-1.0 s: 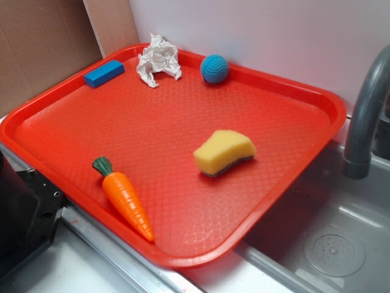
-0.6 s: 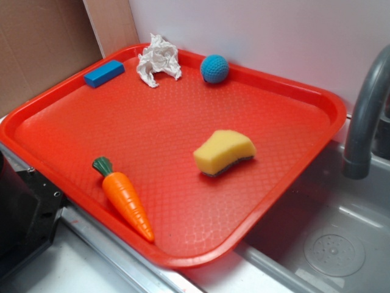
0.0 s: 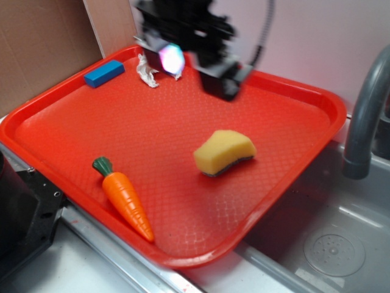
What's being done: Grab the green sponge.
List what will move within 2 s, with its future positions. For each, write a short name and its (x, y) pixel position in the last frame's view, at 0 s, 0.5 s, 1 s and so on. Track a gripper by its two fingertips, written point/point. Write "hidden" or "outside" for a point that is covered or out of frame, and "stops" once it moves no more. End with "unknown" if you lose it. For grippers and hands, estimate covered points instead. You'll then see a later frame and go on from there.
yellow and green sponge: (224, 153) (221, 152) (206, 147) (176, 106) (139, 45)
robot's right gripper: (182, 76)/(227, 94) (229, 134)/(272, 153) (206, 158)/(235, 180) (183, 116)/(197, 129) (100, 2)/(108, 9)

